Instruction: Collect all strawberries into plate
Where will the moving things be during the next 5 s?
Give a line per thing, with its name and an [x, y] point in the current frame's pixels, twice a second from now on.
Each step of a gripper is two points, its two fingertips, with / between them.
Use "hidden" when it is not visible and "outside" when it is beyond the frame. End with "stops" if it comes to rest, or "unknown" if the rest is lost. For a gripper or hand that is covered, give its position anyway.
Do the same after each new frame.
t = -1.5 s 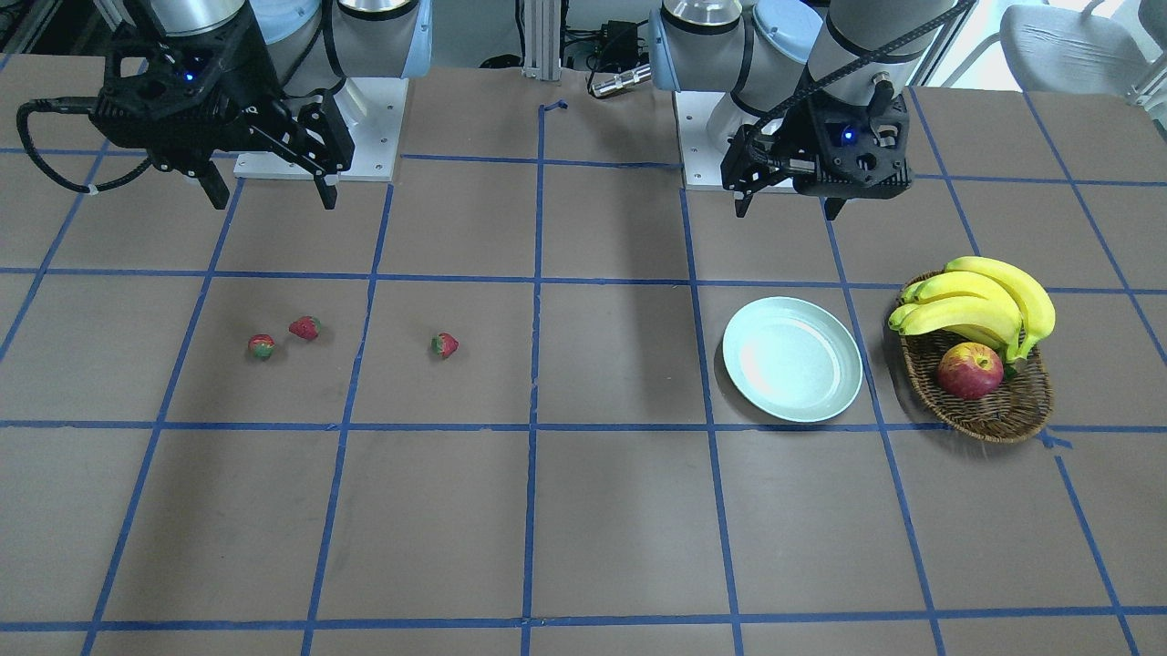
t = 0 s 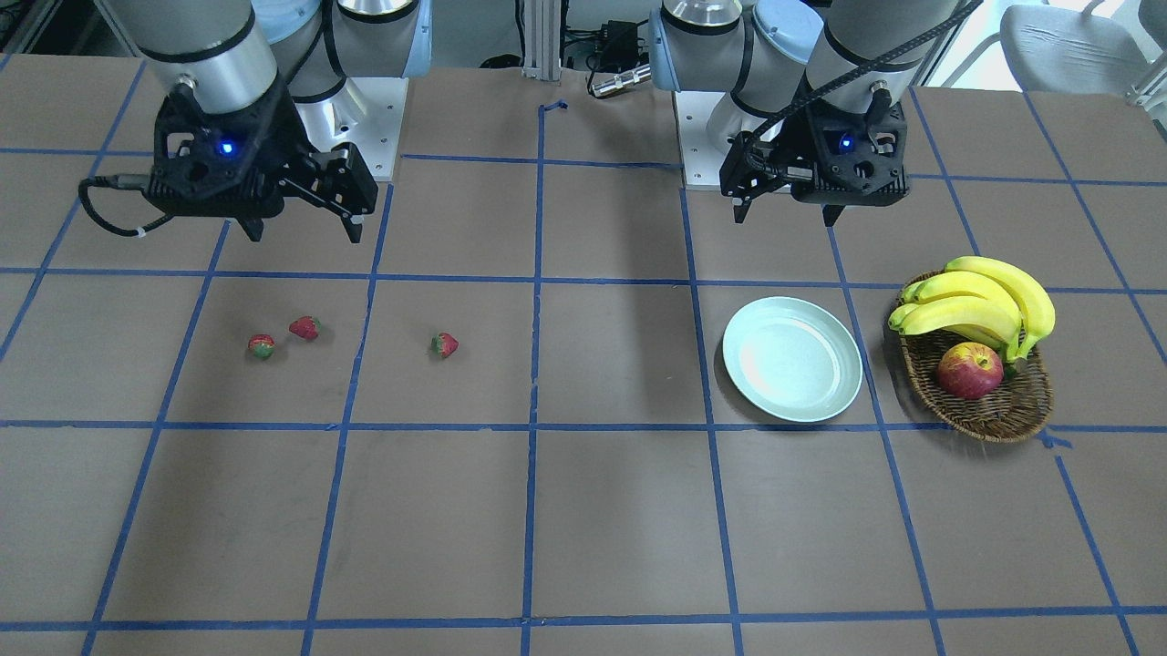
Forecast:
red strawberry: [443, 344] [443, 344] [443, 344] [443, 344] [466, 342] [491, 340] [515, 337] [543, 346] [572, 356] [582, 359] [582, 359]
robot's right gripper: [359, 237]/[269, 235] [467, 325]/[394, 320] [477, 341]/[417, 336] [469, 342]/[423, 338] [466, 341]/[427, 338] [459, 342]/[438, 340] [517, 334]/[495, 332] [588, 345]/[567, 343] [597, 357]/[557, 353] [505, 368]/[441, 359] [393, 340]/[334, 331]

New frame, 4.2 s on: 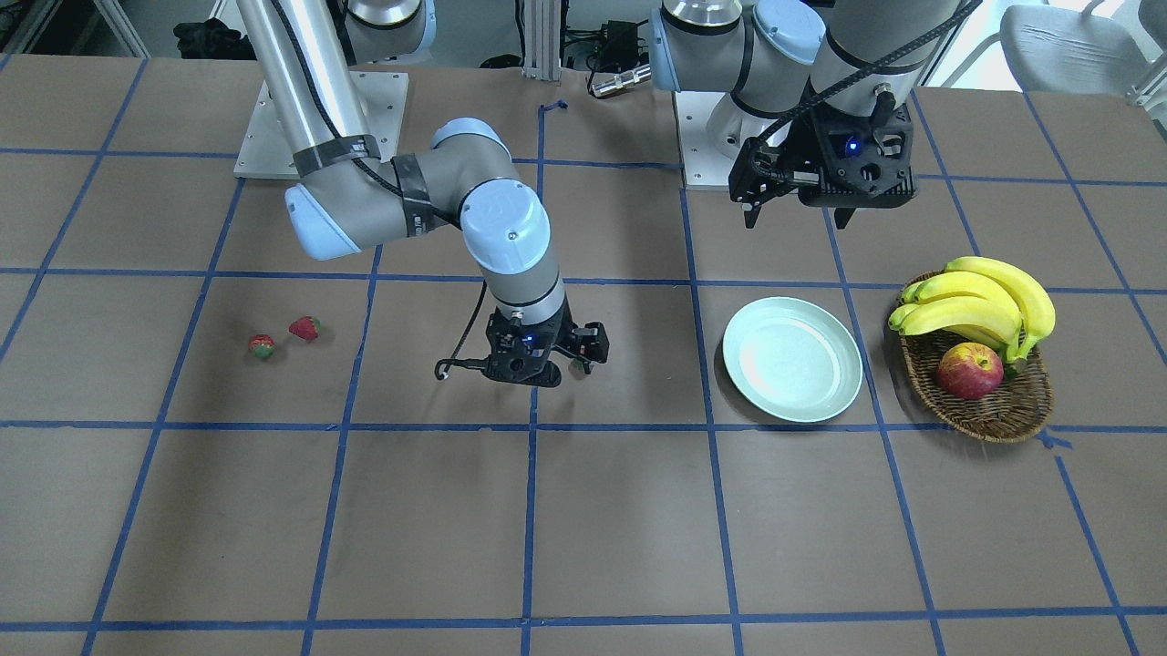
red strawberry: [304, 328] hidden hidden hidden [305, 328] [314, 328] [387, 338] [459, 348] [516, 355] hidden hidden
robot's right gripper: [584, 365]/[531, 359] [459, 362]/[394, 352] [375, 335]/[318, 327] [346, 329]/[292, 324] [341, 327]/[292, 324] [335, 327]/[308, 326] [333, 333]/[311, 331] [431, 341]/[410, 336] [553, 364]/[532, 358] [620, 381]/[599, 374] [618, 378]/[596, 371]

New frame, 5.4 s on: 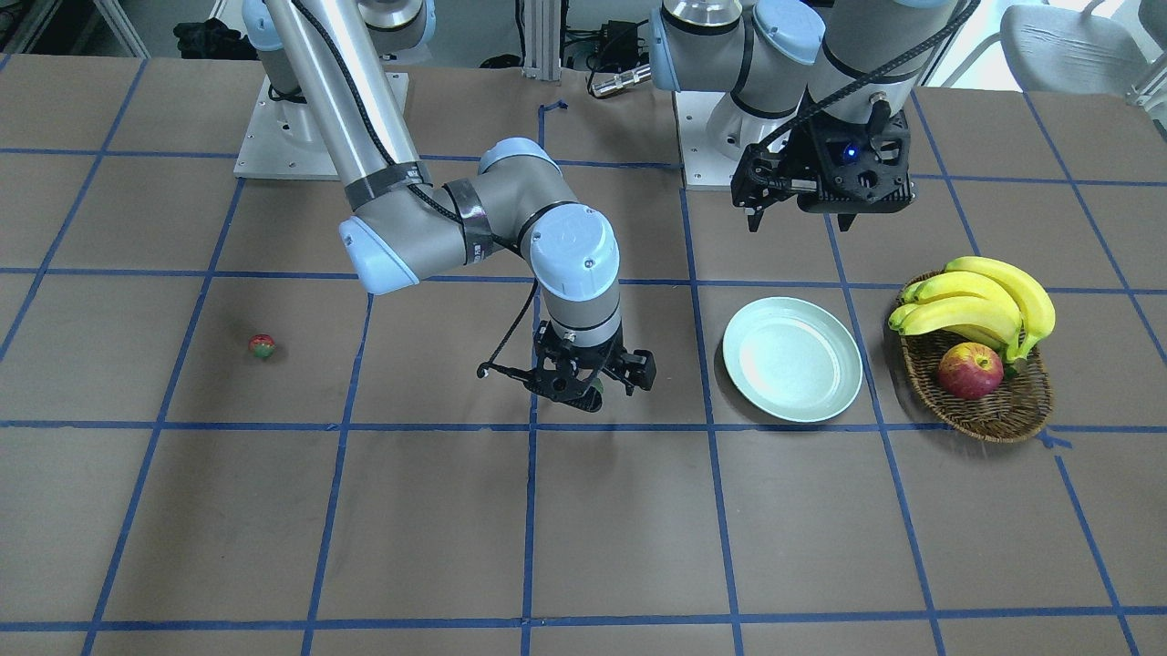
red strawberry: [263, 346] [263, 346] [263, 346] [263, 346] [263, 346] [324, 347] [399, 348] [471, 352] [538, 364] [605, 375] [651, 378]
robot's left gripper: [838, 226]/[756, 227] [837, 226]/[755, 227] [837, 227]/[755, 227] [835, 227]/[754, 228] [835, 228]/[753, 229] [839, 233]/[757, 235] [838, 240]/[756, 241] [839, 252]/[756, 253] stops
robot's right gripper: [625, 386]/[570, 369] [538, 395]/[474, 380] [397, 362]/[332, 361] [284, 345]/[220, 355] [294, 337]/[238, 346] [278, 346]/[254, 349] [345, 355]/[323, 354] [512, 347]/[492, 343] [597, 347]/[576, 342] [614, 356]/[582, 348] [611, 352]/[558, 341]

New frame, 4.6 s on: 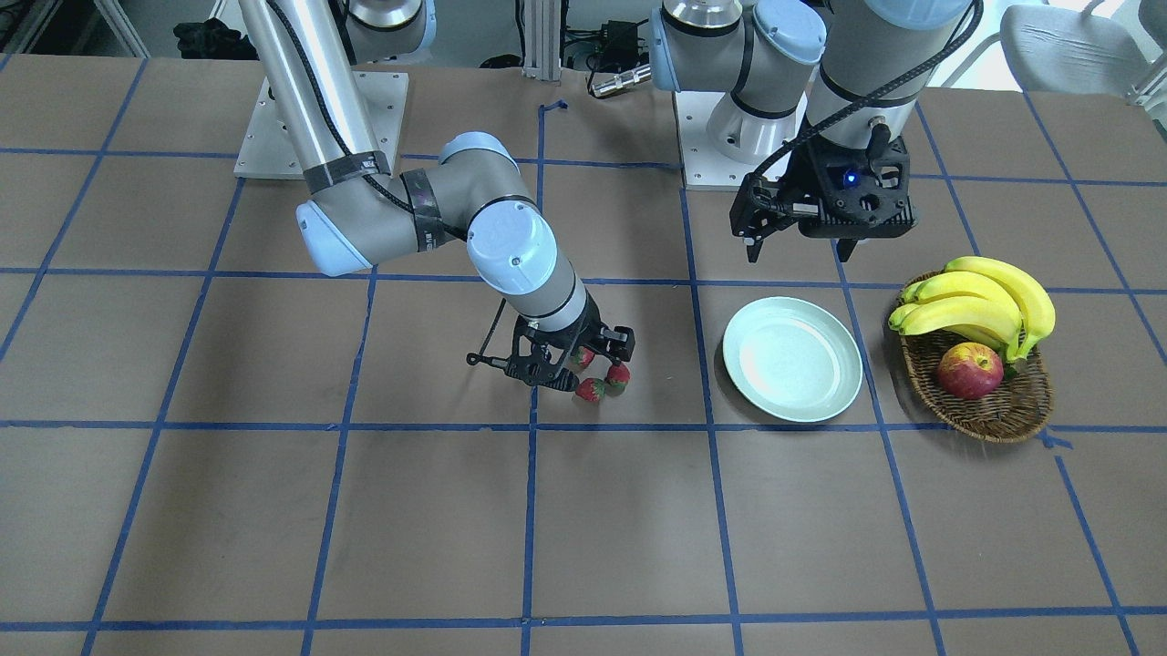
red strawberry: [616, 377] [658, 378] [686, 379] stops
robot's left gripper: [837, 257]/[755, 258] [836, 258]/[754, 259] [833, 259]/[751, 260] [820, 257]/[740, 257] [814, 255]/[733, 254] [811, 255]/[731, 255] [769, 259]/[696, 262] [739, 273]/[674, 282] [721, 296]/[663, 315] [716, 325]/[667, 357] [705, 343]/[666, 382]
robot's right gripper: [616, 357]/[579, 348] [603, 349]/[549, 338] [504, 348]/[444, 338] [374, 324]/[297, 314] [331, 279]/[235, 272] [325, 253]/[221, 253] [316, 248]/[211, 246] stops

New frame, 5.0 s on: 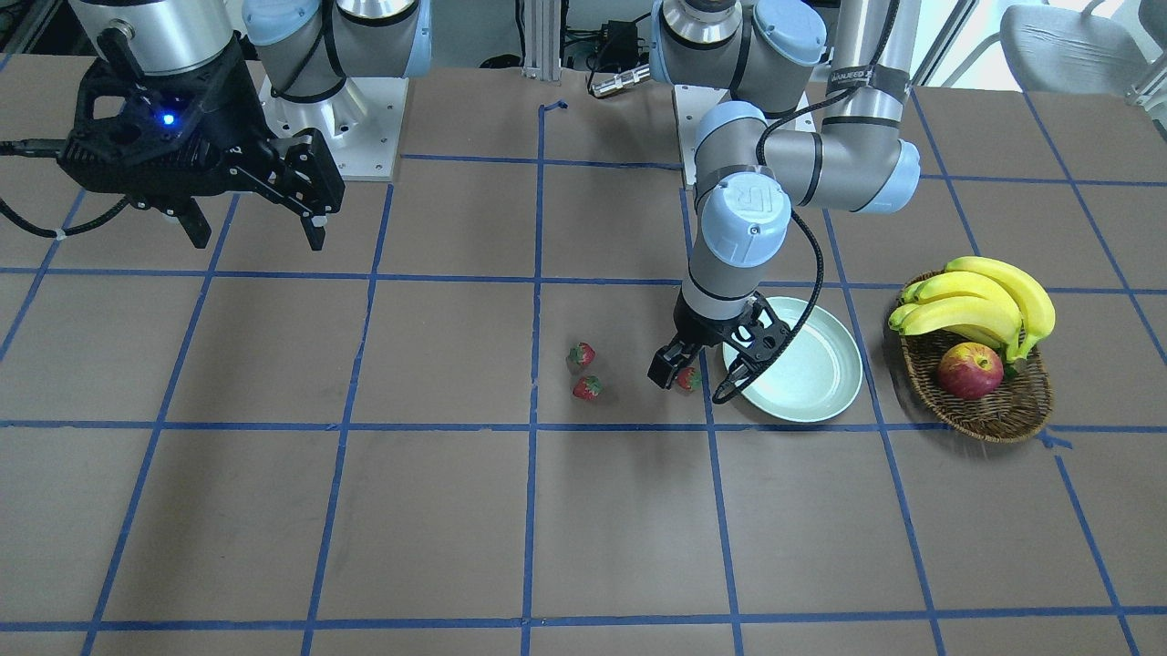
red strawberry: [686, 379] [684, 381] [683, 383] [692, 378] [713, 365] [733, 352] hidden hidden hidden hidden hidden
robot's left gripper: [705, 343]/[666, 382] [700, 352]/[664, 390] [695, 361]/[664, 394] [685, 375]/[672, 389] [692, 372]/[678, 386] [730, 344]/[713, 357] [768, 328]/[752, 340] [779, 325]/[761, 337] [794, 320]/[750, 347] [714, 328]/[663, 365] [643, 343]/[593, 383]

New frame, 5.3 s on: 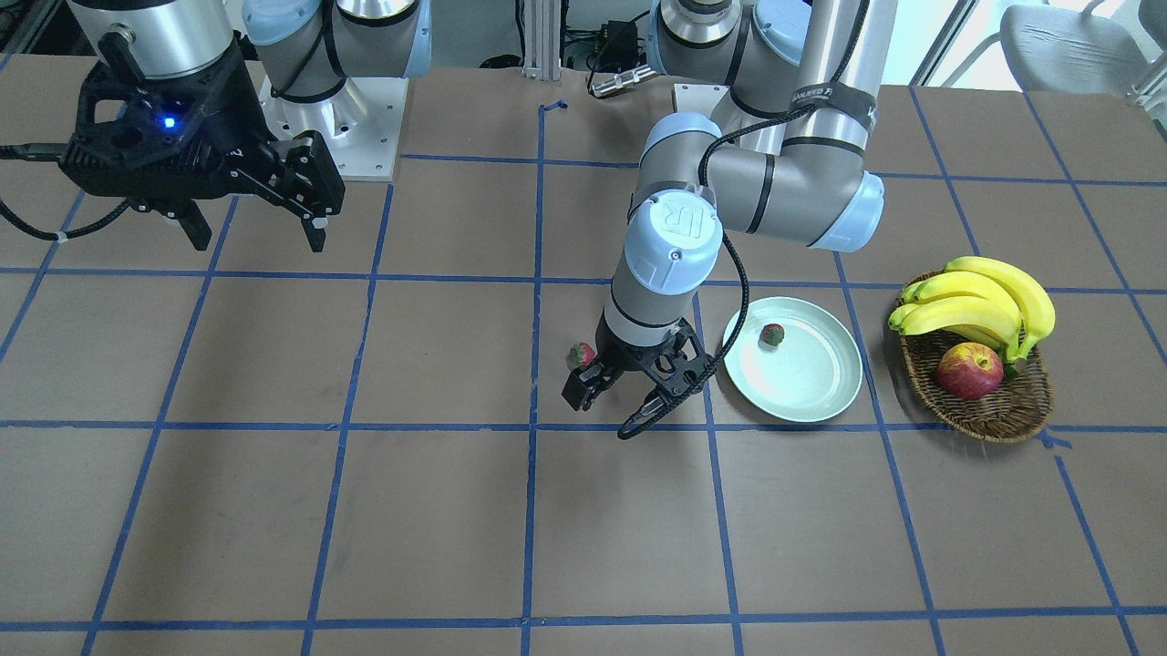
red strawberry: hidden [585, 390] [599, 388] [615, 385] [638, 380] [722, 354] hidden [768, 372] [770, 383] [766, 388] [759, 388]
robot's left gripper: [633, 365]/[584, 403] [613, 371]/[565, 405] [604, 373]/[565, 400] [596, 383]/[577, 395] [643, 373]/[623, 383] [729, 345]/[707, 355] [780, 334]/[760, 343] [792, 331]/[760, 345] [806, 321]/[749, 344] [758, 314]/[700, 339] [667, 319]/[621, 359]

